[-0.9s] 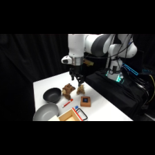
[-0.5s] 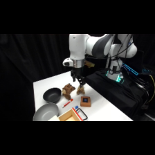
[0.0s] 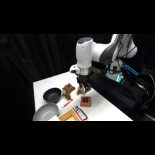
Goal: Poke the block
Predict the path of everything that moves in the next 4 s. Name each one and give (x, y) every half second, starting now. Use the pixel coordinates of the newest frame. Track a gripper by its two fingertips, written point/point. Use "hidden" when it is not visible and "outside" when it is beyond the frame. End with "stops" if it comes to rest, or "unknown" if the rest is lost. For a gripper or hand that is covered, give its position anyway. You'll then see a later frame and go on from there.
black robot gripper: (81, 88)/(85, 93) (83, 94)/(85, 96) (85, 98)/(86, 99) (86, 101)/(87, 102) (86, 101)/(87, 101) (85, 94)/(86, 95) (84, 86)/(85, 87) (80, 80)/(82, 81) (77, 77)/(83, 82)

